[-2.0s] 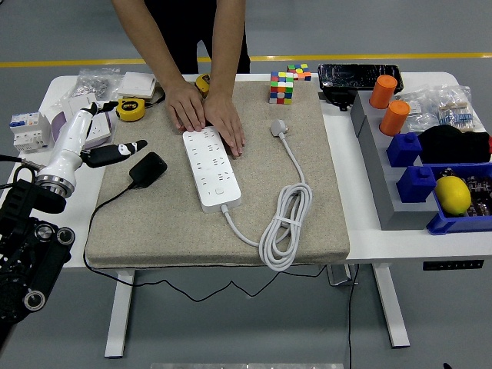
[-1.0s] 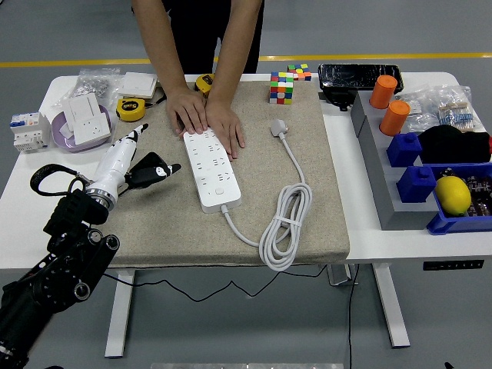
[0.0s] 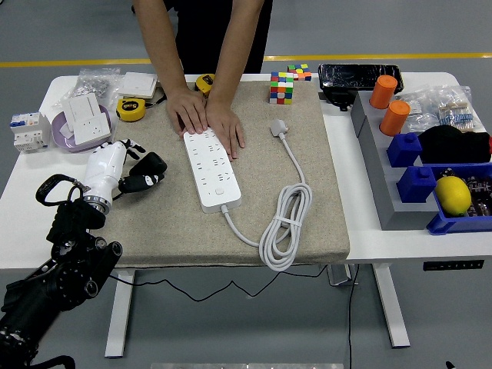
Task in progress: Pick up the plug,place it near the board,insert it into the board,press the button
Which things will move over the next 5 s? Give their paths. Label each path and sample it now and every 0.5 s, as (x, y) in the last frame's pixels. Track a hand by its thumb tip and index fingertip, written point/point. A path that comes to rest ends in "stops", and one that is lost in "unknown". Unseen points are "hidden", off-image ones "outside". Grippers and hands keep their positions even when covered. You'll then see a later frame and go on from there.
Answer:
black power adapter plug: (148, 170) (146, 168) (145, 168) (145, 168) (145, 168) (146, 168) (148, 166) (178, 149) (199, 153) (194, 150) (189, 153)
left robot hand: (163, 177)/(145, 151) (156, 178)/(138, 159) (155, 181)/(137, 160) (155, 180)/(136, 149) (158, 177)/(140, 150) (159, 180)/(142, 161) (161, 176)/(144, 159) (191, 161)/(173, 140) (210, 166)/(194, 142) (204, 165)/(190, 138) (197, 169)/(187, 141)

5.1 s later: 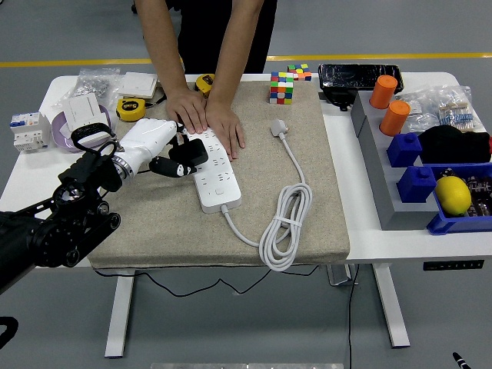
black power adapter plug: (188, 154) (185, 161) (189, 160) (185, 162) (185, 163) stops
left robot hand: (195, 170)/(187, 141) (191, 177)/(184, 148) (194, 176)/(189, 147) (191, 178)/(186, 149) (191, 180)/(187, 149) (190, 182)/(187, 151) (188, 182)/(187, 150) (182, 180)/(187, 149) (182, 182)/(188, 150) stops

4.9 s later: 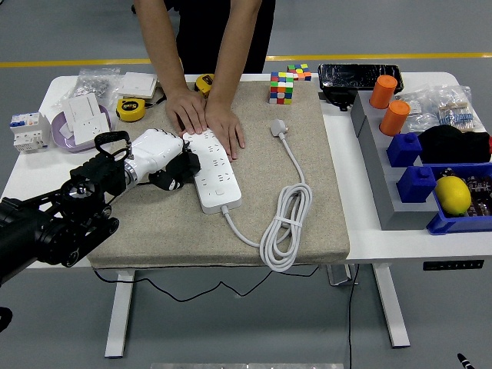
left robot hand: (182, 184)/(189, 151) (178, 185)/(193, 145) (182, 186)/(193, 143) (192, 180)/(193, 140) (209, 140)/(191, 118) (92, 78)/(81, 73) (140, 147)/(130, 135) (184, 183)/(174, 165) (192, 178)/(179, 162) (195, 178)/(181, 161) (205, 180)/(188, 157)

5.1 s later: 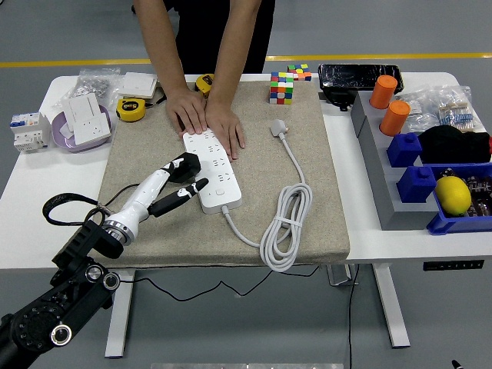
left robot hand: (207, 181)/(190, 157) (216, 179)/(199, 155) (223, 184)/(206, 156) (228, 189)/(211, 157) (218, 180)/(199, 145) (218, 189)/(197, 152) (227, 194)/(208, 158) (232, 186)/(213, 148) (244, 179)/(227, 137) (219, 199)/(225, 172) (208, 210)/(221, 185)

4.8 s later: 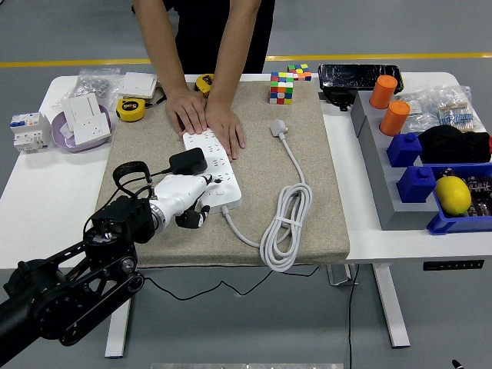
left robot hand: (208, 208)/(221, 181) (209, 214)/(221, 191) (208, 218)/(221, 193) (210, 188)/(222, 160) (210, 118)/(207, 90) (199, 97)/(175, 66) (203, 147)/(182, 109) (212, 176)/(195, 139) (209, 178)/(191, 147) (200, 175)/(186, 149) (196, 172)/(183, 147)

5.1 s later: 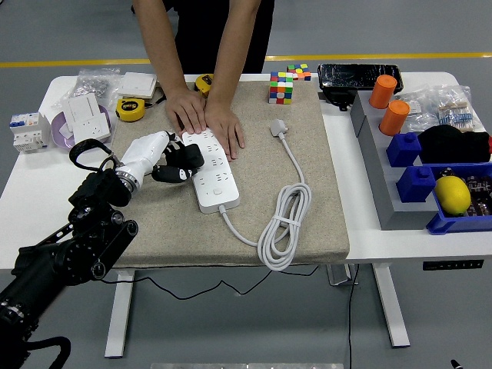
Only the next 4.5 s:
black power adapter plug: (185, 158) (177, 150) (166, 146) (156, 154) (151, 167) (149, 172) stops
left robot hand: (195, 171)/(183, 147) (188, 163)/(174, 139) (179, 157)/(162, 136) (169, 164)/(151, 144) (168, 168)/(149, 149) (158, 137)/(138, 122) (90, 106)/(85, 85) (2, 117)/(19, 72) outside outside
human hand on the left: (203, 107)/(204, 129) (204, 107)/(204, 129) (204, 107)/(204, 129) (204, 107)/(204, 129) (204, 107)/(204, 129) (204, 107)/(204, 129) (190, 75)/(189, 93) (162, 12)/(157, 19) outside outside
human hand on the right: (211, 127)/(230, 160) (211, 127)/(230, 160) (211, 127)/(230, 160) (211, 127)/(230, 160) (211, 127)/(230, 160) (211, 127)/(230, 160) (225, 88)/(239, 115) (253, 10)/(256, 24) outside outside

